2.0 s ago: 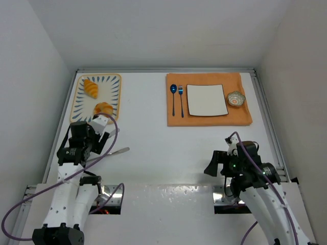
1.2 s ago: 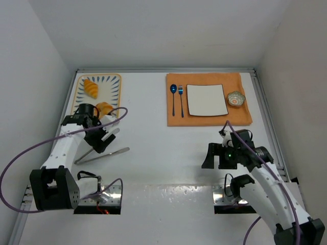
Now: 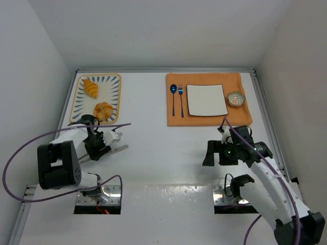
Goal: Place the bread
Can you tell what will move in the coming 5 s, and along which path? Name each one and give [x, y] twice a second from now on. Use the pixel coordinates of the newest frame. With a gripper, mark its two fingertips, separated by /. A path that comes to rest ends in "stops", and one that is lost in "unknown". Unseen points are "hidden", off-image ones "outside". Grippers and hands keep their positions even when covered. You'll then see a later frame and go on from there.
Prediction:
metal tongs: [103, 150] [104, 134] [96, 112] [86, 92] [87, 92] [87, 92] [86, 92] [95, 88] [170, 79] [183, 95] [186, 89]
striped croissant: [90, 88] [90, 88] [90, 88] [91, 88] [95, 87] [96, 87] [93, 86] [104, 81] [191, 73] [199, 94] [199, 95]
robot's left gripper: [95, 151]/[98, 159] [99, 136]/[103, 142] [92, 114]/[100, 118] [79, 97]/[89, 96] [82, 98]/[91, 96] [83, 97]/[92, 95] [88, 97]/[89, 97] [94, 93]/[96, 93] [168, 81]/[169, 83] [180, 98]/[182, 100] [179, 90]/[185, 96]
robot's right gripper: [204, 163]/[220, 163] [206, 165]/[223, 164] [207, 165]/[224, 165] [201, 148]/[218, 146] [199, 145]/[215, 144] [199, 144]/[214, 144] [198, 145]/[214, 145] [202, 145]/[219, 148] [213, 152]/[230, 158] [215, 155]/[233, 160] [215, 155]/[232, 160]

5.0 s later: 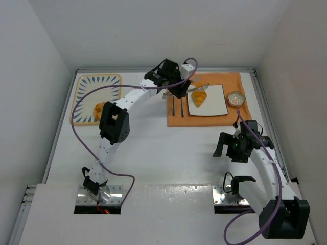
metal tongs: [186, 89] [135, 76] [97, 111] [96, 117] [95, 119] [95, 123] [93, 115] [128, 101] [192, 104] [196, 107] [196, 108]
round bread roll: [103, 111] [103, 111] [103, 111] [103, 111] [103, 111] [104, 111] [104, 99] [144, 87] [216, 96] [216, 101] [215, 103]
robot's left gripper: [179, 89]/[185, 95] [128, 78]/[135, 81] [90, 115]/[99, 117] [91, 121]/[100, 122] [89, 123]/[98, 124] [94, 129]/[99, 129] [95, 125]/[96, 125] [118, 86]/[119, 87] [195, 113]/[195, 114] [196, 111]/[197, 112] [194, 110]/[198, 116]
robot's right gripper: [215, 155]/[232, 160] [213, 154]/[230, 159] [209, 155]/[226, 159] [210, 154]/[226, 158] [209, 153]/[225, 158] [209, 154]/[225, 159] [209, 154]/[225, 159] [210, 156]/[226, 163] [215, 162]/[233, 169] stops

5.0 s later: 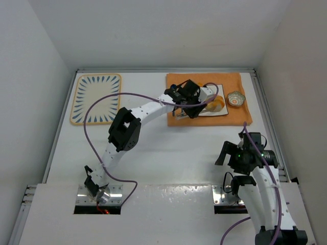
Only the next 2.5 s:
metal tongs: [197, 109] [188, 81] [146, 105] [137, 115] [136, 117] [136, 117]
robot's left gripper: [193, 110]/[198, 116] [189, 85]/[195, 91] [133, 109]/[142, 111] [128, 119]/[143, 122] [120, 99]/[137, 103] [80, 160]/[97, 167]

